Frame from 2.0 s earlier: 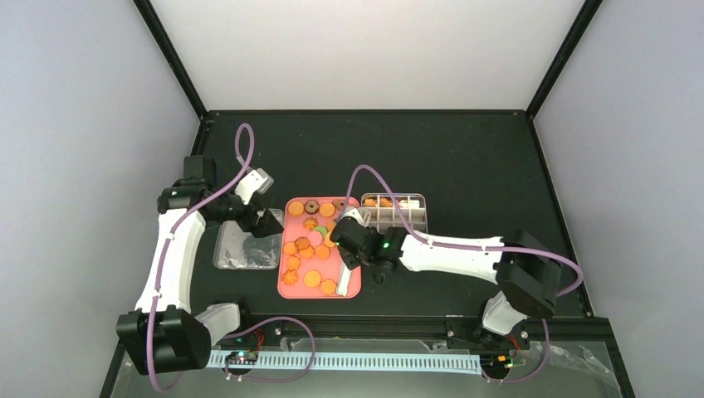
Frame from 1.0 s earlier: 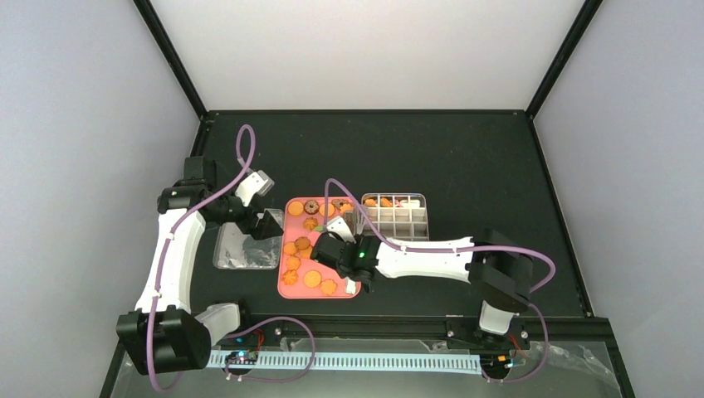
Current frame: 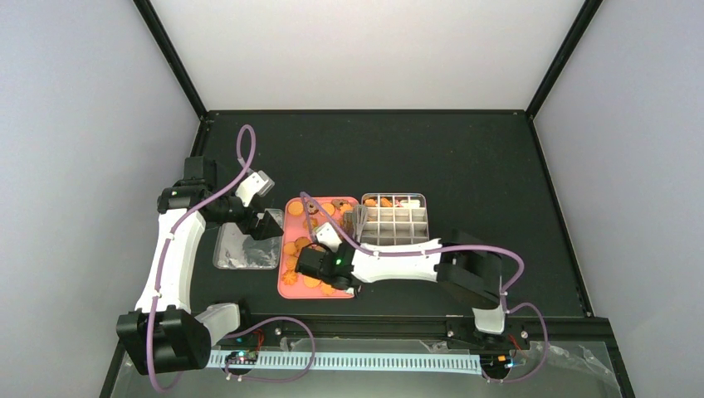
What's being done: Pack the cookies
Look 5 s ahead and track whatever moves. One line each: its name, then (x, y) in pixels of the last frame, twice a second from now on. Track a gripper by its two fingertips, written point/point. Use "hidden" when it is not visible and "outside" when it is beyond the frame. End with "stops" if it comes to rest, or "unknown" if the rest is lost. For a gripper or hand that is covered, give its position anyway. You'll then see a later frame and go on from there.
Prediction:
white-handled metal tongs: (353, 251) (352, 251) (352, 251) (351, 251) (349, 250) (346, 247) (342, 244) (338, 240) (332, 230) (318, 236) (305, 241)
left gripper: (283, 232)/(259, 240) (283, 232)/(259, 240) (283, 232)/(259, 240) (284, 233)/(259, 241) (284, 233)/(259, 242) (284, 235)/(258, 243) (284, 237)/(258, 245) (282, 232)/(257, 239) (275, 211)/(255, 216) (274, 212)/(257, 214) (275, 221)/(257, 214)
right gripper: (338, 281)/(354, 283) (336, 284)/(352, 287) (337, 281)/(353, 284) (345, 271)/(357, 274) (342, 273)/(355, 275) (342, 272)/(353, 273) (343, 270)/(355, 269) (342, 263)/(353, 260) (338, 246)/(344, 242) (324, 250)/(329, 244) (313, 253)/(318, 247)

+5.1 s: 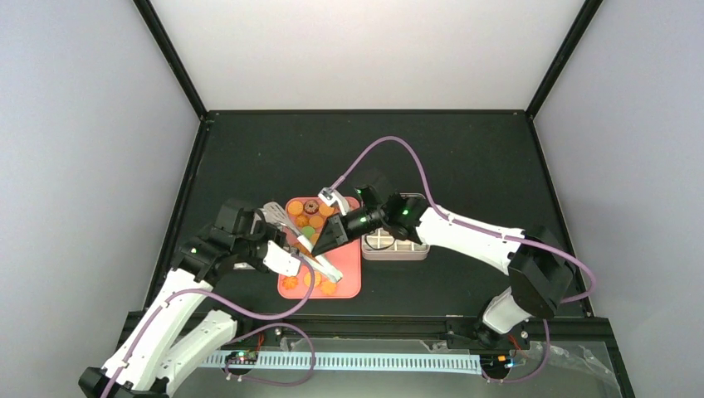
white-handled metal tongs: (303, 242) (307, 242) (319, 241) (328, 226) (333, 222) (333, 222) (332, 221) (333, 220) (337, 222) (331, 253) (329, 260)
left gripper: (275, 223)/(257, 214) (282, 228)/(268, 224) (305, 243)/(299, 255) (317, 251)/(312, 262) (320, 250)/(319, 259) (321, 250)/(320, 259) (321, 250)/(320, 260) (316, 249)/(307, 257) (301, 242)/(274, 249) (277, 230)/(254, 240) (279, 231)/(255, 241)
right gripper: (311, 254)/(316, 247) (314, 248)/(318, 241) (318, 233)/(322, 226) (335, 224)/(345, 211) (335, 224)/(348, 205) (329, 223)/(345, 205) (327, 222)/(345, 206) (329, 222)/(344, 208) (333, 224)/(344, 214) (325, 259)/(336, 262) (323, 265)/(336, 271)

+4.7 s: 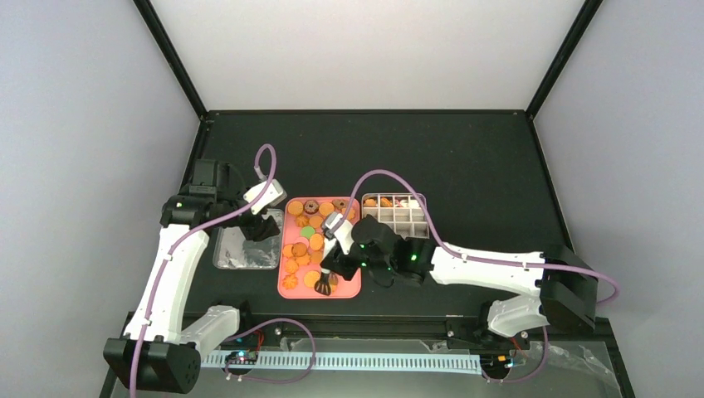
white-handled metal tongs: (328, 262) (330, 258) (335, 247) (368, 213) (397, 192) (415, 186) (421, 183) (418, 181) (410, 183) (381, 198) (342, 222)
orange flower-shaped cookie: (328, 287) (330, 280) (333, 269) (362, 228) (388, 205) (407, 200) (417, 199) stops
left gripper: (278, 231)/(254, 241) (280, 232)/(256, 242) (280, 232)/(256, 242) (281, 230)/(257, 239) (275, 213)/(255, 222) (267, 192)/(253, 201) (268, 187)/(253, 196) (270, 189)/(253, 198) (271, 192)/(252, 200) (270, 200)/(250, 207) (268, 212)/(247, 219)
right gripper: (321, 265)/(334, 269) (324, 265)/(337, 273) (330, 256)/(342, 266) (364, 216)/(374, 225) (392, 194)/(401, 203) (408, 188)/(417, 197) (413, 183)/(424, 189) (409, 181)/(422, 188) (401, 183)/(414, 190) (373, 199)/(386, 207) (334, 224)/(347, 234)

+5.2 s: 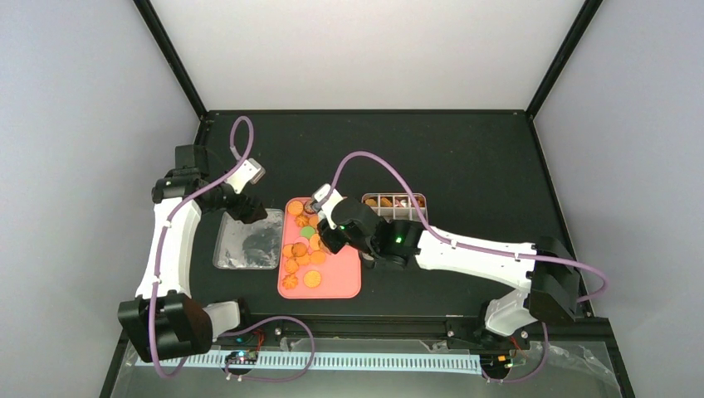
white-handled metal tongs: (327, 231) (318, 242) (308, 253) (311, 260) (309, 262) (307, 263) (312, 264) (324, 246) (367, 207) (383, 202) (382, 203)
round orange cookie: (312, 279) (312, 279) (312, 279) (312, 279) (312, 280) (312, 281) (313, 283) (321, 263) (367, 224) (384, 216) (384, 217)
right gripper: (319, 233)/(332, 244) (310, 244)/(324, 255) (301, 255)/(315, 265) (304, 264)/(318, 272) (303, 266)/(317, 274) (302, 266)/(316, 275) (307, 269)/(321, 276) (319, 251)/(332, 261) (364, 211)/(374, 220) (379, 204)/(390, 214) (378, 205)/(389, 215)

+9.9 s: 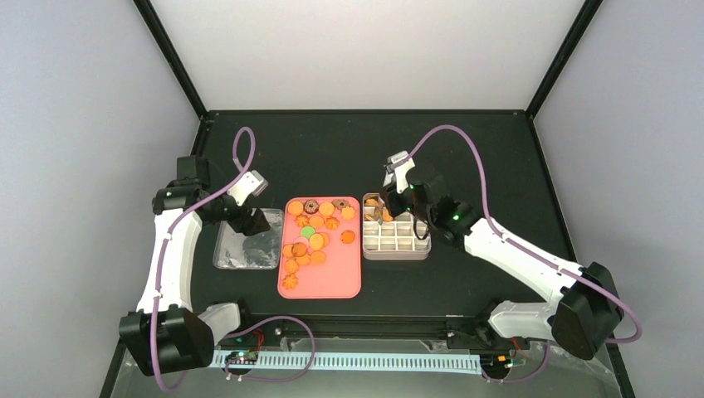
white-handled metal tongs: (385, 197) (387, 197) (387, 196) (387, 196) (383, 201) (378, 206) (378, 205) (385, 197) (373, 203) (348, 219) (332, 234)
right gripper: (383, 198)/(393, 209) (384, 198)/(393, 209) (385, 197)/(394, 208) (384, 197)/(394, 209) (381, 203)/(393, 214) (376, 211)/(390, 221) (375, 211)/(389, 221) (381, 201)/(393, 212) (369, 203)/(380, 215) (344, 212)/(357, 225) (326, 224)/(340, 237)

